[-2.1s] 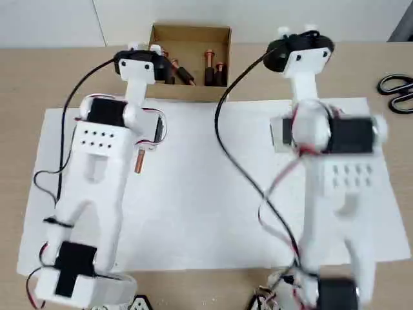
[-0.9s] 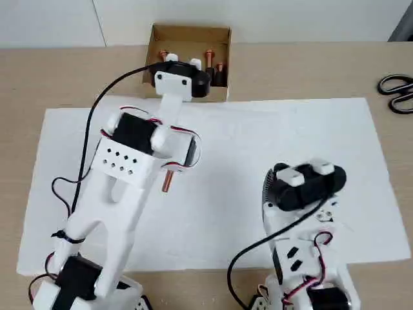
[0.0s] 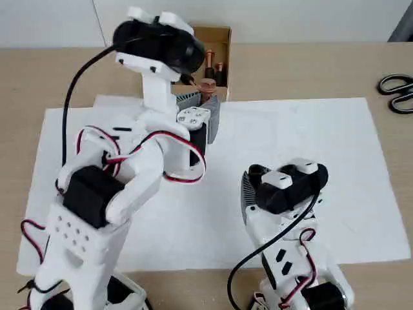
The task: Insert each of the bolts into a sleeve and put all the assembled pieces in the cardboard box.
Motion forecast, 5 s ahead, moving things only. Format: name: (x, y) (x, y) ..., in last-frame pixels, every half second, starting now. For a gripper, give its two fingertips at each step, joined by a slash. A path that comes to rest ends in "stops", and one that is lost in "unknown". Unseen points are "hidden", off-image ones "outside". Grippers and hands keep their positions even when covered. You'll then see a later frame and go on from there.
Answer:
copper bolt: (207, 96) (214, 119) (215, 119) (220, 120) (225, 125) (228, 132) (230, 138) (230, 146) (230, 155) (230, 165) (232, 168)
black sleeve: (256, 174) (244, 169) (239, 167) (236, 170) (234, 171) stops
left gripper: (200, 93)/(215, 96) (207, 114)/(223, 117) (207, 115)/(224, 117) (213, 116)/(229, 118) (217, 121)/(234, 123) (221, 127)/(237, 129) (223, 133)/(238, 135) (223, 141)/(238, 143) (223, 151)/(238, 153) (223, 160)/(237, 163) (208, 159)/(235, 168)
right gripper: (246, 172)/(263, 167) (233, 166)/(252, 161) (229, 164)/(246, 159) (226, 167)/(242, 161) stops

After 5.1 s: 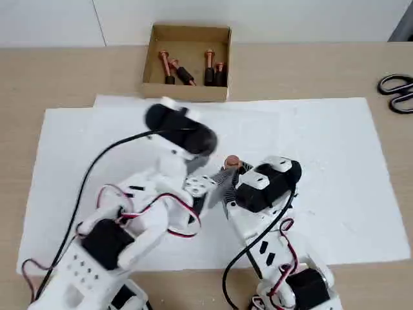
copper bolt: (232, 169) (240, 168) (252, 140) (242, 86) (216, 48) hidden hidden hidden (186, 69) stops
black sleeve: (233, 174) (240, 172) (251, 145) (241, 91) (217, 52) (211, 51) hidden hidden (189, 75) stops
left gripper: (205, 158)/(235, 169) (140, 146)/(171, 148) (96, 157)/(123, 155) (99, 163)/(125, 162) (99, 161)/(125, 159) (99, 161)/(125, 159) (101, 166)/(127, 164) (101, 166)/(127, 164) (99, 163)/(125, 161) (91, 156)/(118, 154) (86, 171)/(116, 168)
right gripper: (223, 169)/(241, 163) (230, 166)/(249, 162) (242, 139)/(260, 136) (233, 88)/(249, 85) (210, 50)/(223, 47) (205, 49)/(217, 46) (194, 61)/(206, 57) (194, 47)/(214, 42) (200, 32)/(229, 26) (241, 14)/(281, 7) (299, 15)/(358, 13)

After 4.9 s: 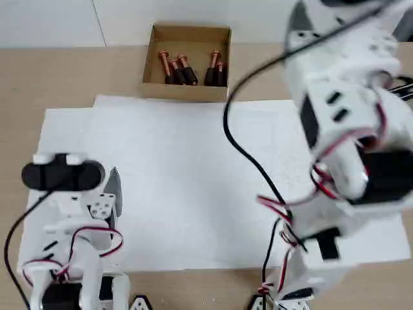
left gripper: (85, 170)/(115, 167) (92, 177)/(120, 174) (98, 184)/(125, 182) (103, 190)/(129, 188) (105, 192)/(130, 191) (106, 194)/(131, 193) stops
right gripper: (300, 1)/(361, 0) (293, 68)/(343, 66) (286, 134)/(325, 131) (280, 187)/(309, 184) (277, 188)/(301, 184) (275, 188)/(292, 185) (274, 188)/(288, 185) stops

